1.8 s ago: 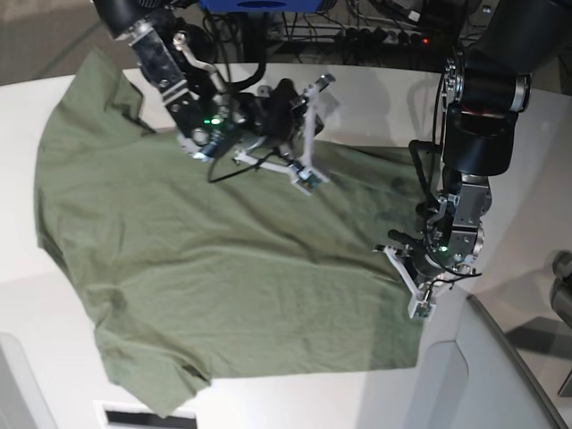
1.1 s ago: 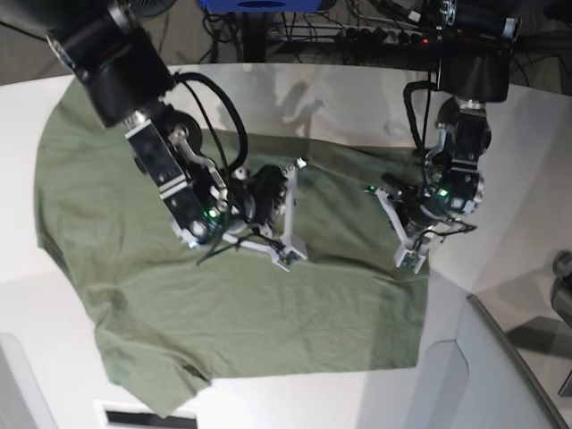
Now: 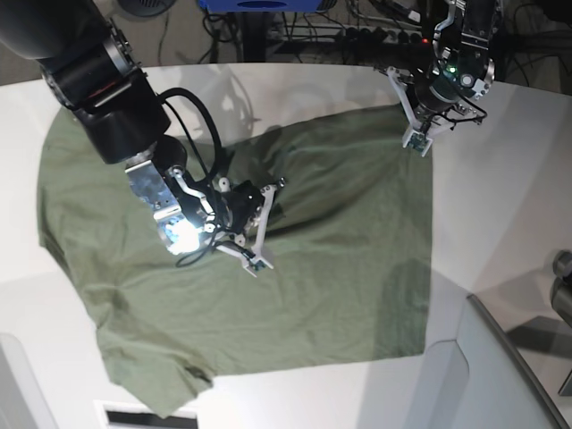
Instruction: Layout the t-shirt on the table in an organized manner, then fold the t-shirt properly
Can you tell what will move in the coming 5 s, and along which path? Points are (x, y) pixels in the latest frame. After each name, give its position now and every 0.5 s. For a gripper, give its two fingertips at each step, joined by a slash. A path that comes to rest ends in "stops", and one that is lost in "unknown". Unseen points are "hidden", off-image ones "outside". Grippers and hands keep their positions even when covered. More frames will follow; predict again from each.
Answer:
robot's left gripper: (409, 114)/(409, 114) (430, 148)/(430, 147) (423, 205)/(423, 205) (432, 231)/(432, 231) (430, 269)/(430, 269) (441, 288)/(441, 288) (418, 196)/(418, 196) (450, 193)/(450, 193) (448, 183)/(448, 183) (445, 157)/(445, 157) (468, 164)/(467, 164)
robot's right gripper: (265, 207)/(265, 207) (265, 206)/(265, 206) (269, 211)/(269, 211) (96, 253)/(95, 253) (93, 233)/(92, 233) (80, 234)/(80, 234) (69, 199)/(69, 199) (71, 195)/(71, 195) (82, 177)/(82, 177) (79, 154)/(78, 154) (77, 170)/(76, 170)

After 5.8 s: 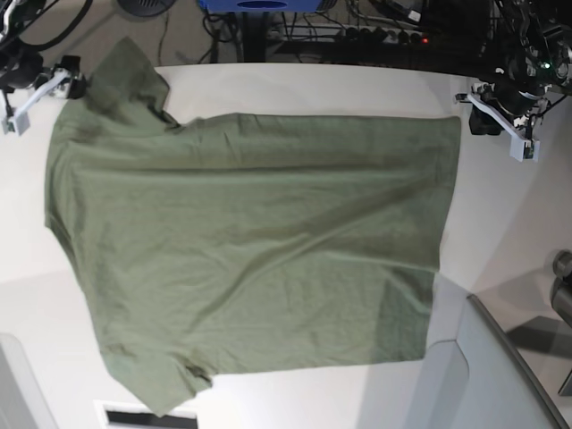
green t-shirt: (236, 236) (236, 236) (236, 236) (236, 236) (236, 236) (238, 233) (249, 219) (255, 218) (257, 233) (259, 243) (260, 248)
robot's left gripper: (488, 133)/(476, 133) (484, 118)/(472, 118) (483, 111)/(471, 112) (484, 110)/(457, 117) (467, 128)/(449, 135) (436, 140)/(435, 140) (462, 130)/(461, 130) (464, 133)/(464, 133) (455, 159)/(454, 160) (453, 171)/(452, 171) (454, 179)/(454, 179)
robot's right gripper: (82, 104)/(51, 99) (91, 98)/(64, 94) (102, 102)/(87, 101) (97, 103)/(96, 103) (97, 103)/(96, 103) (90, 102)/(89, 102) (63, 114)/(62, 114) (64, 124)/(64, 124) (71, 163)/(71, 163) (87, 192)/(86, 192) (101, 216)/(101, 217)

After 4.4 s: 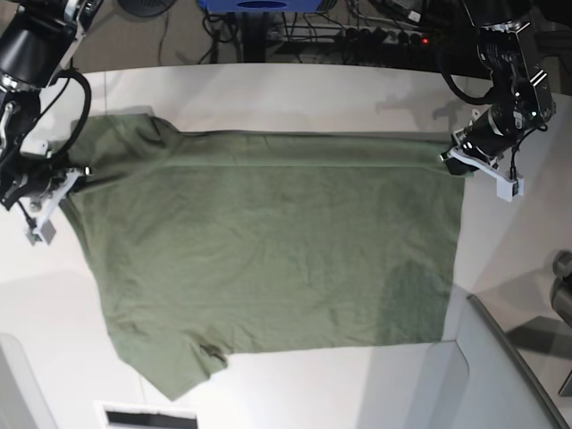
robot's left gripper: (454, 171)/(453, 171) (455, 176)/(454, 176) (456, 180)/(456, 180) (456, 180)/(456, 180) (499, 178)/(474, 198) (511, 147)/(502, 150) (504, 132)/(504, 132) (500, 117)/(500, 117) stops
robot's right gripper: (86, 188)/(86, 188) (98, 211)/(98, 211) (101, 220)/(100, 220) (108, 224)/(107, 224) (108, 255)/(78, 256) (103, 167)/(77, 174) (150, 141)/(149, 142) (166, 157)/(166, 157) (158, 204)/(157, 204) (140, 184)/(129, 187) (167, 157)/(132, 164)

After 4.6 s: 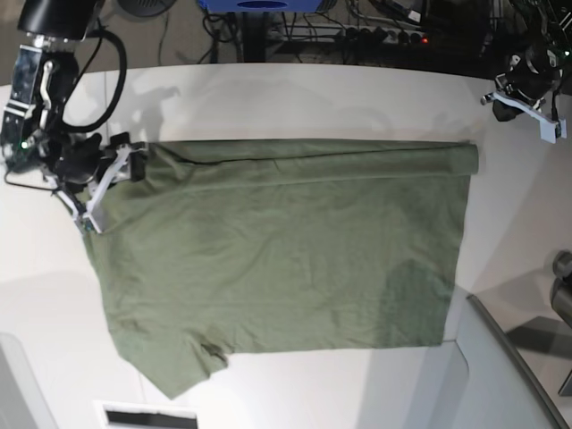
robot's left gripper: (501, 118)/(501, 118) (501, 118)/(501, 119) (503, 110)/(503, 110) (503, 110)/(503, 110) (500, 124)/(500, 124) (496, 128)/(487, 132) (469, 150)/(469, 150) (472, 162)/(472, 162) (447, 205)/(447, 205) (460, 232)/(460, 232) (491, 137)/(472, 147)
robot's right gripper: (150, 179)/(124, 185) (165, 157)/(132, 163) (87, 156)/(62, 145) (71, 175)/(54, 159) (75, 160)/(74, 159) stops

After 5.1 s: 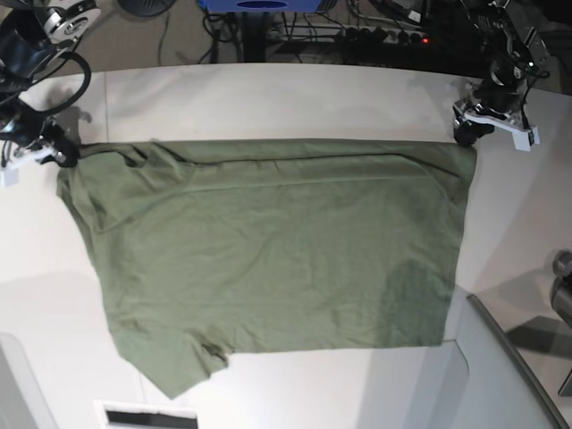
green t-shirt: (264, 248) (264, 248) (263, 248) (262, 246) (263, 248) (263, 282) (265, 288) (278, 248) (282, 224) (281, 216) (280, 212)
robot's left gripper: (481, 133)/(464, 143) (474, 152)/(459, 163) (462, 163)/(460, 165) (466, 168)/(465, 169) (479, 188)/(478, 189) (488, 231)/(487, 231) (502, 249)/(501, 250) (500, 181)/(498, 181) (496, 161)/(495, 162) (492, 134)/(490, 134) (474, 135)/(473, 135)
robot's right gripper: (77, 160)/(76, 159) (77, 160)/(76, 159) (76, 160)/(75, 159) (74, 162)/(73, 161) (61, 176)/(60, 175) (49, 253)/(48, 252) (53, 263)/(51, 263) (64, 178)/(63, 177) (72, 149)/(71, 149) (76, 143)/(75, 142) (84, 133)/(83, 132)

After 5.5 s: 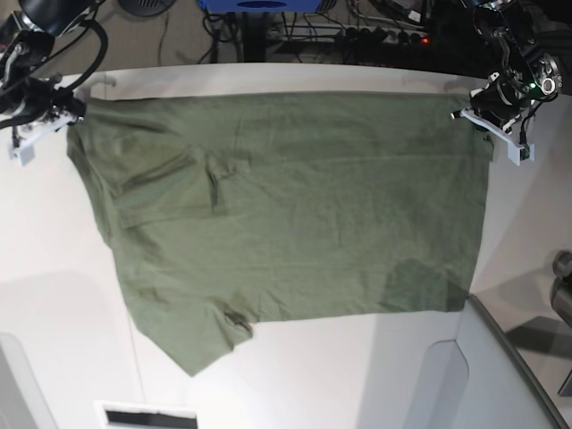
green t-shirt: (279, 209) (273, 206) (268, 200) stops
robot's left gripper: (480, 127)/(479, 127) (466, 122)/(465, 122) (464, 119)/(462, 120) (473, 112)/(467, 114) (541, 115)/(507, 130) (421, 201)/(421, 201) (415, 182)/(415, 182) (425, 181)/(424, 181) (432, 184)/(432, 184) (434, 182)/(434, 182) (437, 194)/(436, 194)
robot's right gripper: (81, 125)/(79, 124) (74, 120)/(72, 119) (62, 114)/(61, 113) (64, 116)/(59, 112) (33, 139)/(16, 126) (89, 226)/(89, 226) (97, 231)/(97, 231) (105, 220)/(105, 219) (83, 227)/(83, 227) (59, 258)/(59, 257) (106, 258)/(106, 258)

